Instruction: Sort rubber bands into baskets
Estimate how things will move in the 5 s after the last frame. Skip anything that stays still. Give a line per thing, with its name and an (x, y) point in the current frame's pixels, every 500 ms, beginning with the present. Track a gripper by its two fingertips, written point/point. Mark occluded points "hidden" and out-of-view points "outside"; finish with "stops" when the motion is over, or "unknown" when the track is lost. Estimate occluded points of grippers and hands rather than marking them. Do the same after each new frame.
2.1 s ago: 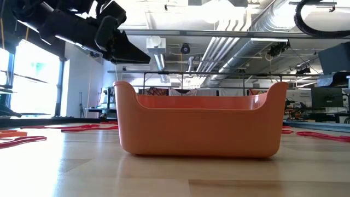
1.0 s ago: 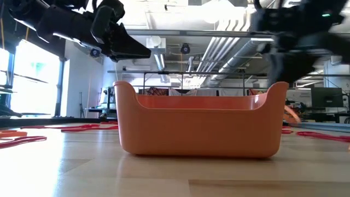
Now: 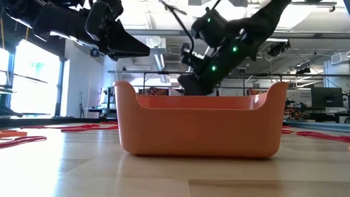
orange rubber band: (10, 134) (10, 134) (10, 134) (10, 134) (10, 134) (10, 134) (13, 131) (46, 116) (116, 91) (159, 85) (171, 92)
robot's left gripper: (150, 53)/(150, 51) (144, 63)/(144, 61) (98, 78)/(98, 78) (62, 85)/(61, 84) (29, 102)/(16, 100) (13, 129)/outside (3, 139)/outside (49, 109)/(48, 109) (132, 69)/(132, 69) (170, 66)/(170, 66) (177, 96)/(177, 96)
robot's right gripper: (181, 103)/(181, 103) (179, 110)/(183, 109) (184, 104)/(184, 104) (195, 83)/(195, 83) (207, 89)/(207, 89) (207, 89)/(207, 89) (208, 89)/(208, 89) (208, 89)/(208, 89) (210, 89)/(210, 89) (211, 90)/(211, 90) (214, 93)/(214, 93)

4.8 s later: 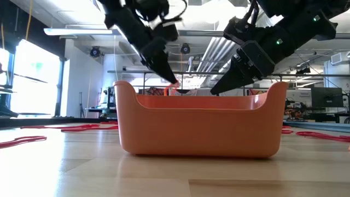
orange rubber band: hidden hidden hidden hidden hidden hidden hidden hidden (77, 70) (143, 76) hidden
robot's left gripper: (176, 83)/(176, 83) (175, 110)/(175, 110) (180, 94)/(180, 95) (165, 98)/(161, 98) (84, 72)/(71, 66) outside outside outside (96, 60)/(96, 60) (148, 74)/(148, 74) (172, 96)/(172, 96)
robot's right gripper: (213, 92)/(213, 92) (214, 93)/(214, 93) (214, 94)/(214, 94) (214, 94)/(214, 94) (215, 94)/(215, 94) (215, 94)/(215, 94) (217, 96)/(217, 96) (217, 96)/(217, 96) (218, 97)/(218, 97) (216, 98)/(216, 98) (218, 101)/(218, 101)

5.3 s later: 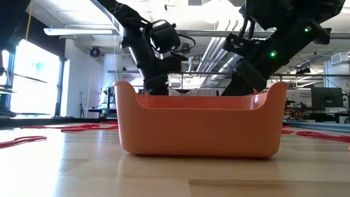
robot's left gripper: (168, 110)/(168, 110) (169, 111)/(169, 112) (174, 86)/(172, 86) (90, 77)/(78, 73) outside outside outside outside outside outside (78, 83)/(78, 83)

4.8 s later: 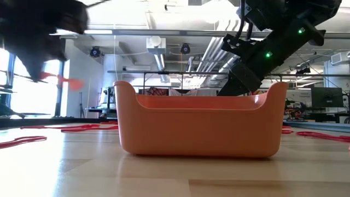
orange rubber band: (62, 81) (126, 83) hidden hidden hidden hidden hidden hidden hidden hidden hidden
robot's left gripper: (38, 80)/(38, 80) (114, 85)/(114, 85) (159, 91)/(159, 91) (177, 104)/(177, 104) (184, 107)/(184, 107) (199, 103)/(200, 104) (183, 68)/(182, 67) (87, 53)/(78, 46) outside outside outside

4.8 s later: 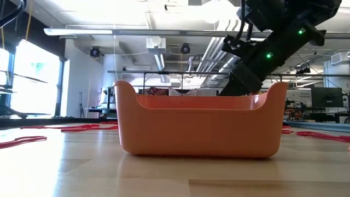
robot's left gripper: outside outside (88, 96)/(88, 96) (143, 79)/(143, 79) (175, 82)/(175, 82) (180, 105)/(180, 105) (192, 99)/(193, 99) (206, 84)/(207, 84) (193, 45)/(193, 42) (166, 30)/(165, 24) (152, 30)/(148, 23)
robot's right gripper: (217, 101)/(217, 101) (218, 101)/(218, 101) (218, 102)/(218, 102) (217, 103)/(217, 103) (224, 109)/(224, 109) (226, 110)/(226, 110) (226, 108)/(226, 108) (226, 112)/(226, 112) (291, 108)/(287, 108) outside/(327, 117) outside

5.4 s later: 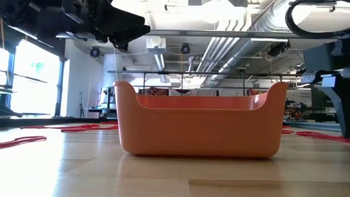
robot's left gripper: (150, 29)/(146, 22) (151, 30)/(146, 23) (150, 37)/(146, 31) (150, 44)/(146, 39) (150, 51)/(148, 47) (149, 55)/(148, 52) (148, 62)/(147, 61) (106, 62)/(106, 62) outside outside outside
robot's right gripper: outside outside (317, 123)/(317, 123) (219, 103)/(219, 103) (196, 98)/(196, 98) (198, 109)/(200, 108) (194, 90)/(195, 90) (197, 91)/(197, 91) (207, 90)/(207, 90) (210, 94)/(210, 94) (213, 100)/(213, 100)

